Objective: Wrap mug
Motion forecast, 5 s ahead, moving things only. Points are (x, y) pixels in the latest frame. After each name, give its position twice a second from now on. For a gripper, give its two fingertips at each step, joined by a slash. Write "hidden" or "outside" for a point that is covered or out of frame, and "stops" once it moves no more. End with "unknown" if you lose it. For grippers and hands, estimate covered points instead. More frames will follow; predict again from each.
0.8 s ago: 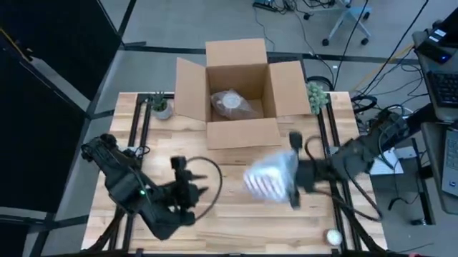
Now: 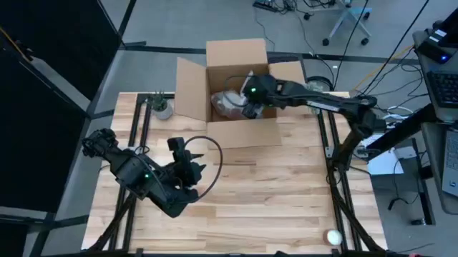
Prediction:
bubble-wrapped striped mug: (248, 91) (238, 109) (238, 111) (241, 113) (245, 117) (245, 122) stops
left gripper: (207, 165)/(204, 154) (207, 166)/(205, 155) (207, 166)/(205, 155) (207, 165)/(205, 155) (204, 163)/(201, 153) (193, 159)/(190, 149) (189, 166)/(188, 156) (197, 161)/(196, 158) (198, 159)/(197, 157) (197, 155)/(196, 153) (189, 151)/(189, 149)
right gripper: (242, 89)/(240, 96) (235, 104)/(233, 111) (235, 104)/(233, 114) (247, 95)/(244, 106) (264, 92)/(262, 105) (272, 116)/(271, 129) (278, 138)/(279, 151) (276, 144)/(277, 148) (281, 145)/(282, 148) (285, 147)/(285, 149) (286, 144)/(286, 146)

